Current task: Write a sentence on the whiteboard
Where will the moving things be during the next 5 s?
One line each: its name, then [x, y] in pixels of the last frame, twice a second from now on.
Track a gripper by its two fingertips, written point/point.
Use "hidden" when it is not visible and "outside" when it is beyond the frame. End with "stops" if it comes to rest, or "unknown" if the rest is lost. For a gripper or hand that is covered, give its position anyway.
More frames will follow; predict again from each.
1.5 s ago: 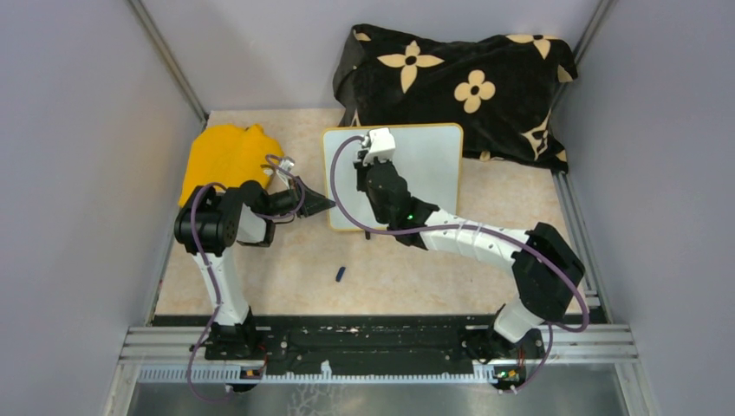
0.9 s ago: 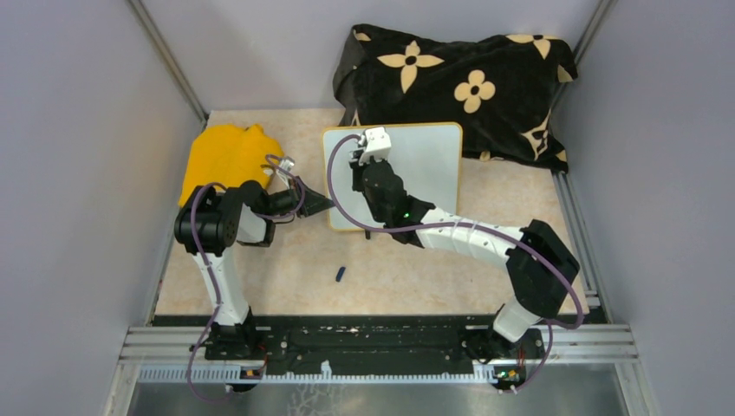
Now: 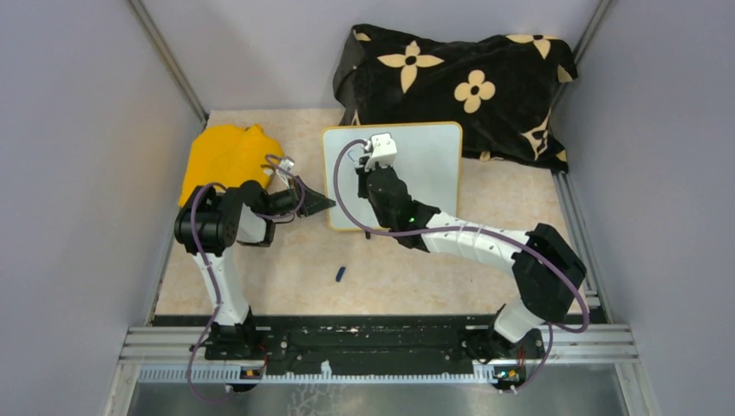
whiteboard marker: [364, 164] [367, 166] [369, 167] [372, 166] [374, 164] [373, 163] [375, 164] [376, 162] [378, 161] stops
robot's right gripper: [361, 166]/[364, 166] [357, 170]/[359, 170] [359, 172]/[361, 171] [368, 163]/[371, 163] [369, 162]/[372, 161] [369, 163]/[372, 162] [370, 171]/[373, 170] [370, 169]/[372, 168] [372, 159]/[375, 159] [377, 166]/[379, 165] [377, 168]/[380, 167]

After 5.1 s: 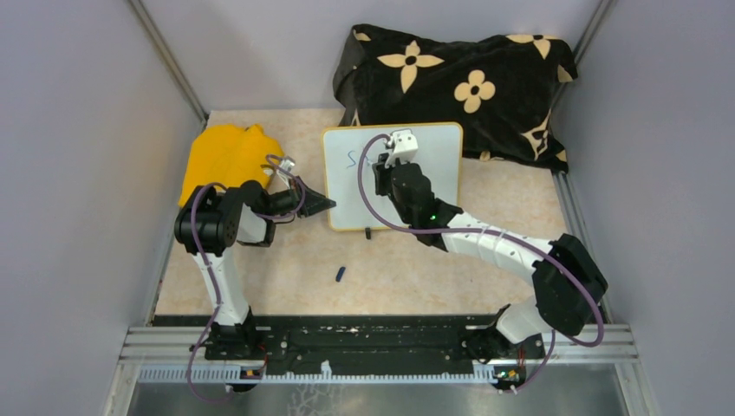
whiteboard marker: [381, 163] [383, 160] [385, 161] [388, 164] [394, 162] [392, 163] [390, 163] [390, 162] [391, 165] [394, 163] [394, 155]
robot's right gripper: [376, 164]/[379, 164] [378, 159]/[381, 158] [381, 162]/[384, 162] [384, 166]/[387, 165] [390, 159]/[393, 159] [387, 163]/[390, 162] [386, 162]/[388, 162] [385, 161]/[388, 161] [386, 166]/[389, 166] [388, 161]/[391, 161] [388, 150]/[391, 150]

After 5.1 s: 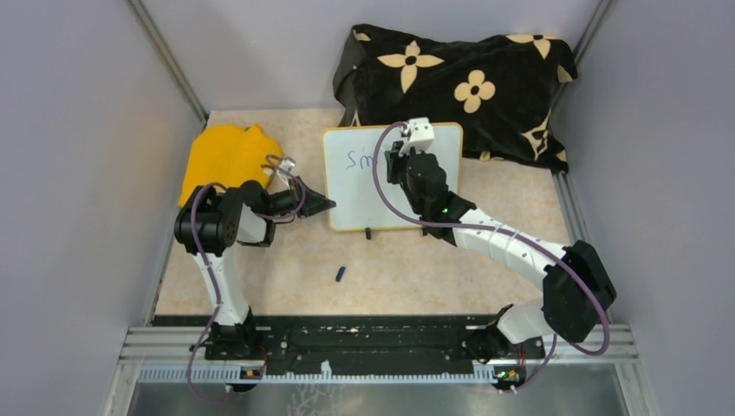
whiteboard marker: [394, 153] [394, 153] [396, 163] [398, 169] [401, 167] [401, 165] [403, 161] [403, 156] [400, 163] [406, 170] [409, 169]
robot's right gripper: [389, 151]/[392, 151] [390, 152]/[392, 151] [392, 162]/[395, 162] [394, 168]/[397, 168] [397, 165]/[399, 164] [398, 164]/[401, 163] [400, 162]/[403, 162] [399, 154]/[401, 153] [396, 161]/[398, 161] [403, 168]/[405, 168] [408, 166]/[410, 166]

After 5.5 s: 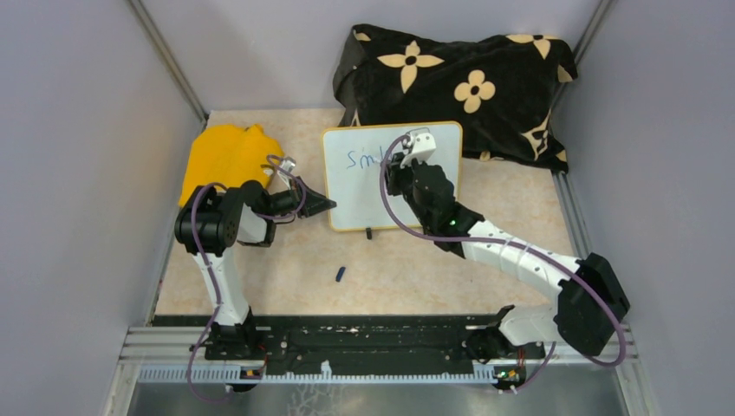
whiteboard marker: [392, 165] [386, 159] [386, 159] [388, 160] [400, 166] [413, 171] [417, 174] [418, 178] [414, 190] [407, 201] [404, 194]
robot's right gripper: [384, 162]/[386, 162] [380, 158]/[383, 157] [383, 158]/[385, 158] [383, 160]/[386, 159] [406, 163]/[409, 163] [415, 170]/[418, 170] [415, 172]/[417, 172] [412, 174]/[415, 174] [419, 180]/[422, 180] [402, 209]/[405, 208] [395, 202]/[398, 202]

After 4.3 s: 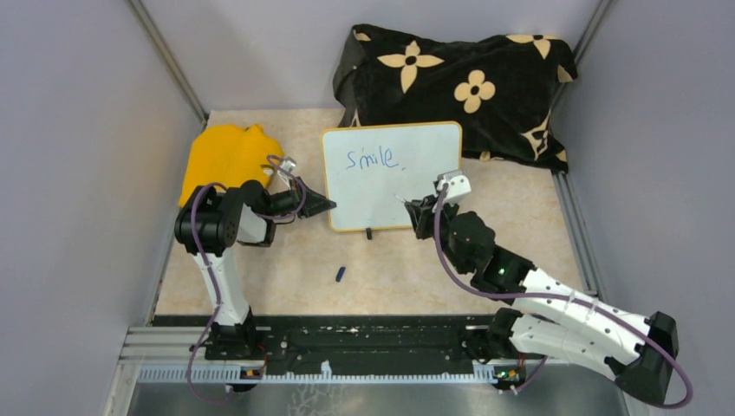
whiteboard marker: [408, 205] [405, 197] [403, 188] [400, 180] [378, 198] [370, 200] [366, 201] [361, 201] [357, 200] [355, 203] [359, 207]
robot's right gripper: [409, 201]/[412, 200] [393, 210]/[395, 209] [408, 171]/[411, 171] [394, 179]/[397, 179] [374, 197]/[377, 196] [367, 198]/[370, 197] [362, 199]/[365, 198] [359, 201]/[361, 200] [355, 200]/[357, 199] [353, 202]/[355, 201] [360, 209]/[362, 208]

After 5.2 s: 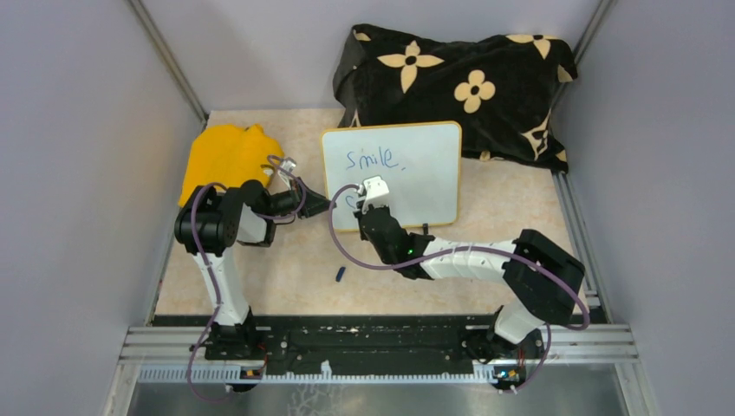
whiteboard marker: [362, 208] [360, 210] [353, 210] [360, 206] [367, 201] [373, 201] [377, 208] [376, 206] [370, 201] [371, 200] [378, 202]

